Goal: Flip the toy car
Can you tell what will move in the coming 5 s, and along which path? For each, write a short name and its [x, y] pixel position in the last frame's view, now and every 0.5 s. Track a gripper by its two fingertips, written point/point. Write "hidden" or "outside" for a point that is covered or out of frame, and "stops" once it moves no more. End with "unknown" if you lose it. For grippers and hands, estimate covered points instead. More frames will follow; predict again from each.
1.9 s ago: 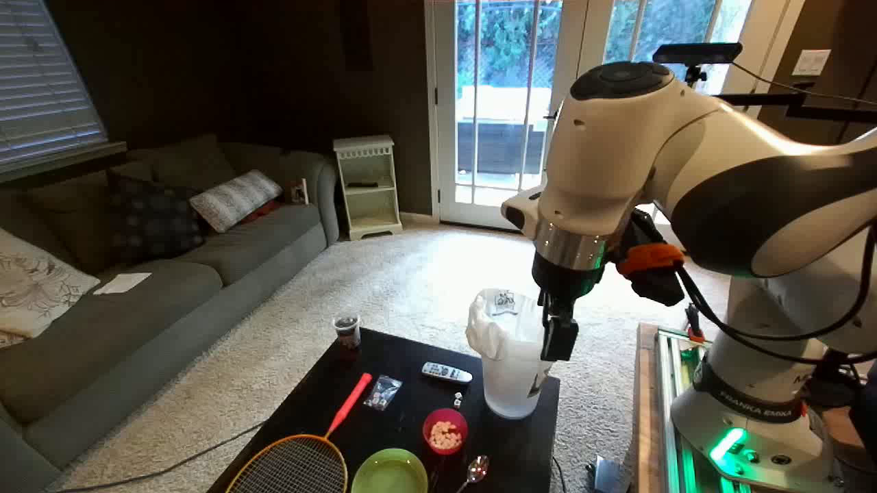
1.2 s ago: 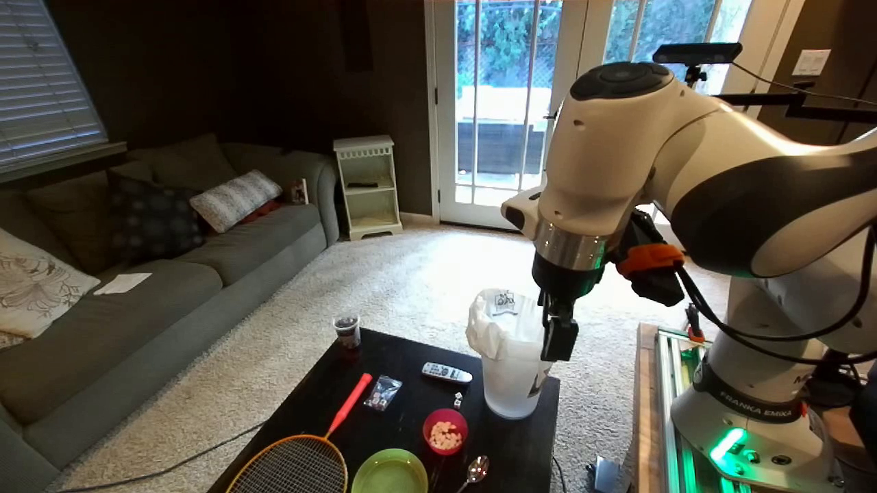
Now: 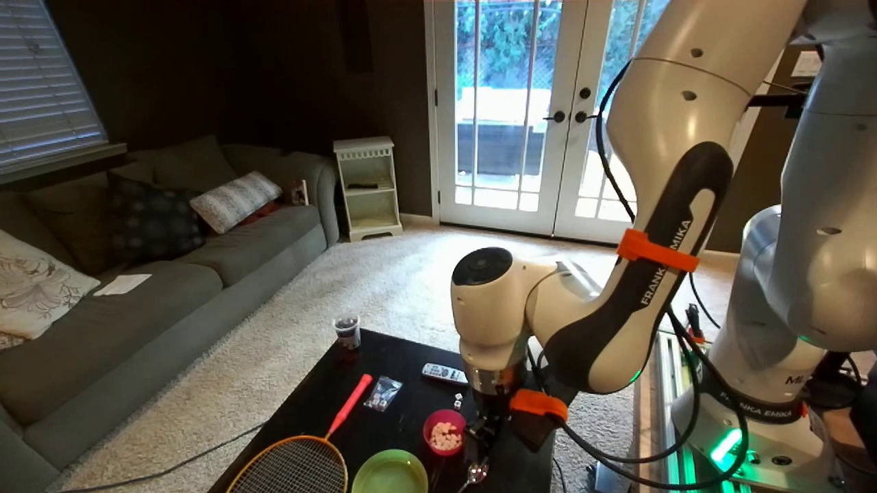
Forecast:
gripper: [517, 418]/[487, 457] [515, 428]/[483, 467] [514, 449]/[477, 476] [517, 490]/outside outside outside outside outside outside outside outside

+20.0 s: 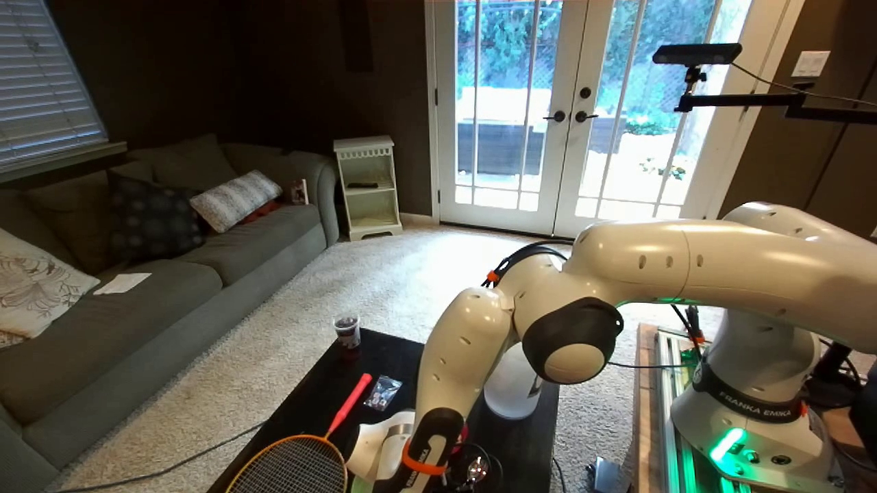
gripper: outside outside outside outside [482, 492]/outside outside outside outside [505, 490]/outside outside outside

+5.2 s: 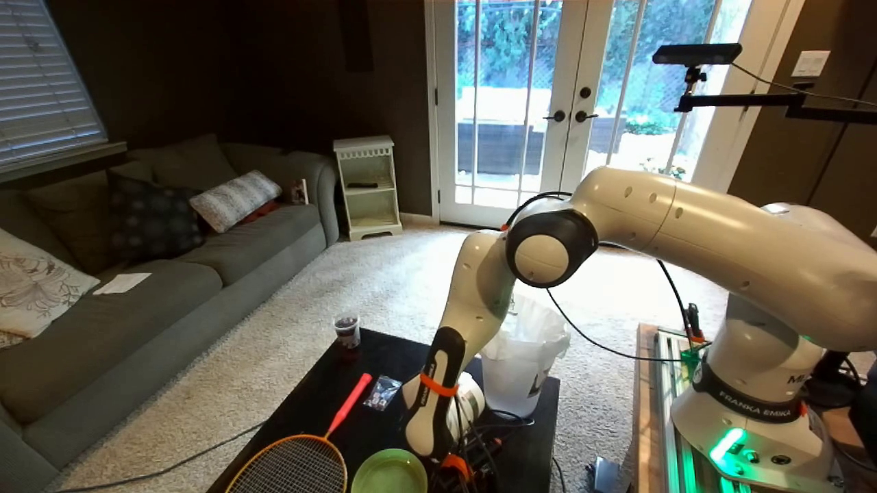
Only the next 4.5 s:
gripper: outside outside outside outside outside outside outside outside outside [495, 486]/outside

